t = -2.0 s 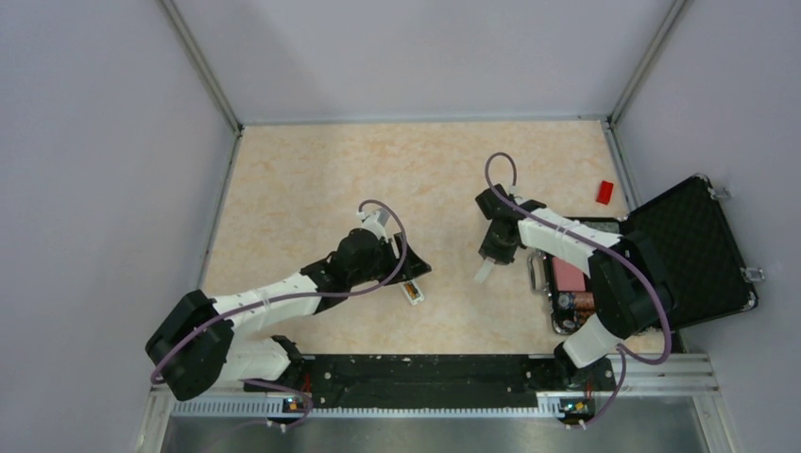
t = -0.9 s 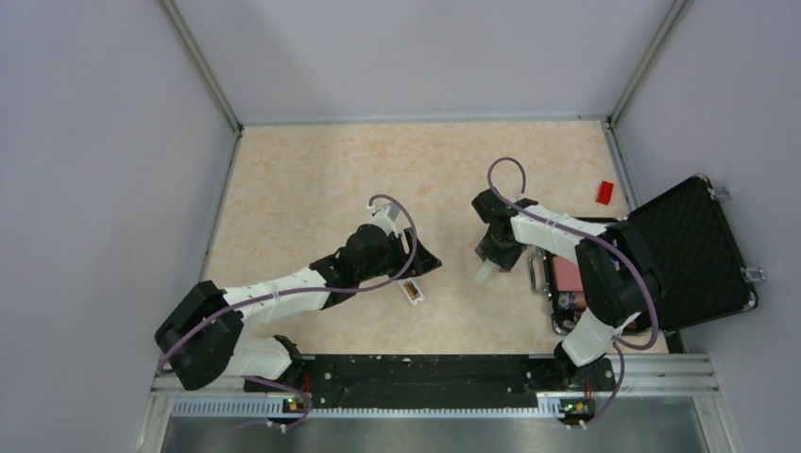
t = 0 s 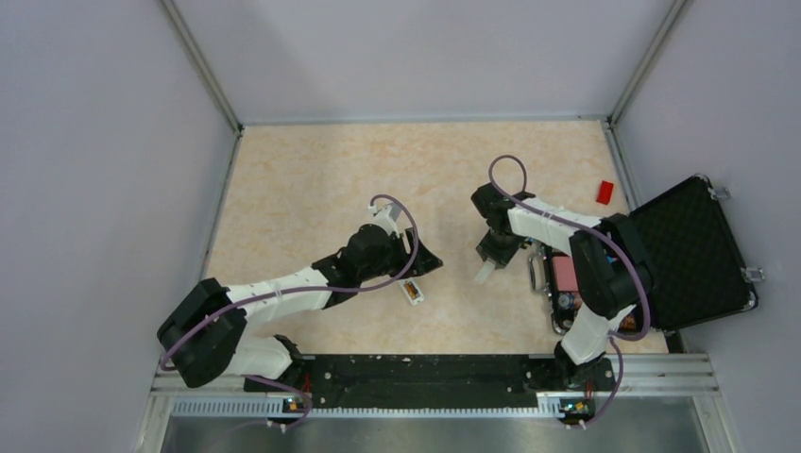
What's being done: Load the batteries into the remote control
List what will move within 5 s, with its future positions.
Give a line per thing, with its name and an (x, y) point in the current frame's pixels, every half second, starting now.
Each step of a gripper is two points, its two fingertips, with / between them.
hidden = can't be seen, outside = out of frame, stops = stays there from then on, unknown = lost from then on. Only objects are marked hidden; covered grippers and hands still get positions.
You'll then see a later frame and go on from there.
white battery cover: (483, 272) (483, 272) (484, 269) (480, 261) (476, 257) (470, 259) (456, 253) (449, 245) (454, 241) stops
robot's left gripper: (425, 265)/(441, 262) (428, 266)/(444, 263) (441, 269)/(458, 267) (454, 272)/(470, 271) (467, 271)/(475, 269) (474, 272)/(474, 272) (460, 265)/(460, 265) (437, 244)/(437, 244) (447, 238)/(447, 238) (453, 235)/(453, 235) (439, 207)/(464, 241)
robot's right gripper: (487, 260)/(496, 266) (488, 261)/(494, 265) (488, 257)/(494, 261) (481, 249)/(487, 254) (475, 250)/(480, 255) (468, 244)/(483, 258) (471, 237)/(486, 253) (465, 223)/(474, 241) (462, 222)/(467, 239) (462, 230)/(464, 236) (463, 234)/(463, 234)

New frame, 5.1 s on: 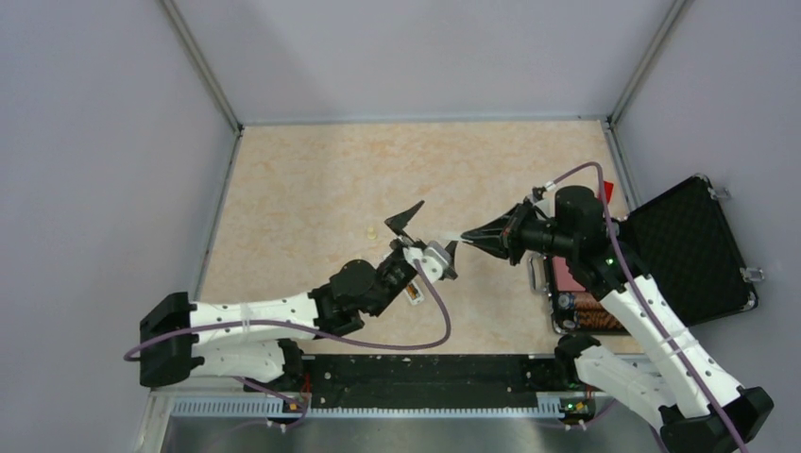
white battery cover: (456, 237) (450, 267) (423, 310) hidden hidden (423, 281) stops
robot's left gripper: (424, 203)/(456, 235) (356, 215)/(390, 215) (352, 246)/(380, 236) (359, 254)/(385, 243) (367, 261)/(392, 250) (374, 271)/(397, 259) (379, 278)/(401, 265) stops
robot's right gripper: (464, 236)/(464, 236) (456, 261)/(456, 261) (415, 308)/(415, 308) (413, 302)/(413, 302) (429, 288)/(429, 288) (424, 279)/(425, 279) stops

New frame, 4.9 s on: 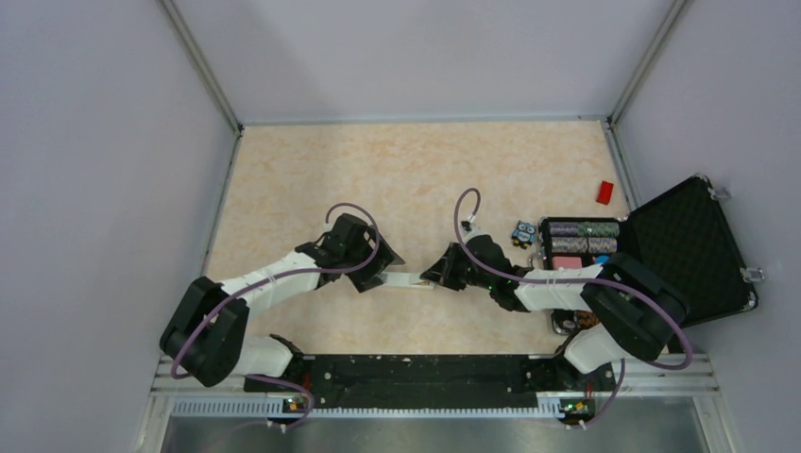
robot's right gripper: (422, 275)/(422, 275) (424, 274)/(425, 275) (425, 275)/(428, 276) (426, 275)/(431, 276) (431, 281)/(438, 283) (429, 276)/(435, 277) (429, 274)/(434, 274) (430, 278)/(434, 278) stops

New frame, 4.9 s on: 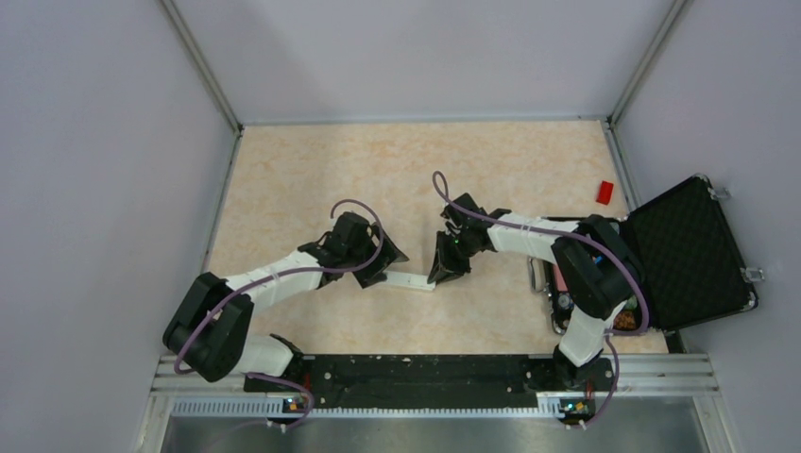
robot's left gripper: (385, 276)/(405, 258) (385, 273)/(405, 256) (386, 271)/(406, 254) (380, 271)/(401, 254) (357, 279)/(381, 268) (364, 280)/(385, 272) (366, 278)/(385, 270) (367, 276)/(385, 269) (366, 276)/(387, 268) (362, 273)/(385, 266) (364, 268)/(387, 264)

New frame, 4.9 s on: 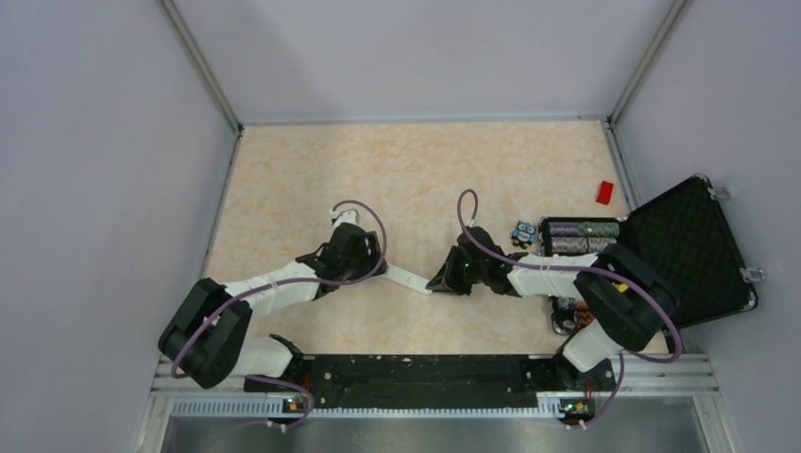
white remote control: (405, 278) (405, 278) (405, 276) (405, 276) (405, 275) (404, 274) (403, 274) (405, 276) (410, 280) (421, 279) (422, 279)
robot's left gripper: (362, 269)/(385, 264) (375, 267)/(394, 264) (377, 265)/(396, 262) (379, 262)/(394, 260) (379, 261)/(392, 259) (379, 261)/(391, 259) (380, 260)/(392, 258) (381, 258)/(392, 257) (383, 260)/(397, 258) (391, 260)/(415, 259) (364, 250)/(390, 246)
robot's right gripper: (429, 288)/(431, 289) (428, 288)/(431, 290) (427, 289)/(430, 291) (422, 289)/(428, 293) (420, 288)/(427, 294) (419, 289)/(427, 294) (418, 292)/(426, 297) (416, 296)/(423, 301) (408, 287)/(429, 298) (434, 294)/(461, 301) (426, 282)/(453, 277)

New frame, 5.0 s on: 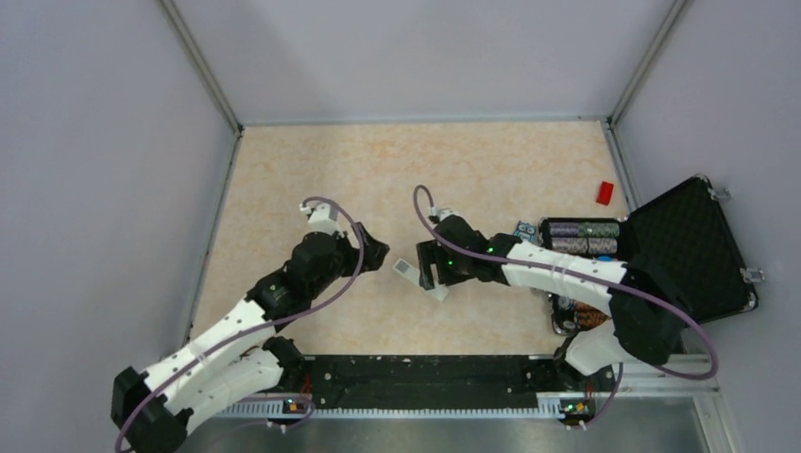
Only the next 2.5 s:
robot's left gripper: (360, 251)/(386, 246) (318, 265)/(344, 256) (311, 271)/(337, 261) (305, 271)/(331, 260) (303, 272)/(328, 261) (295, 282)/(323, 269)
robot's right gripper: (422, 281)/(448, 274) (413, 279)/(437, 267) (413, 278)/(430, 272) (412, 281)/(435, 272) (416, 280)/(429, 275) (417, 268)/(450, 260)

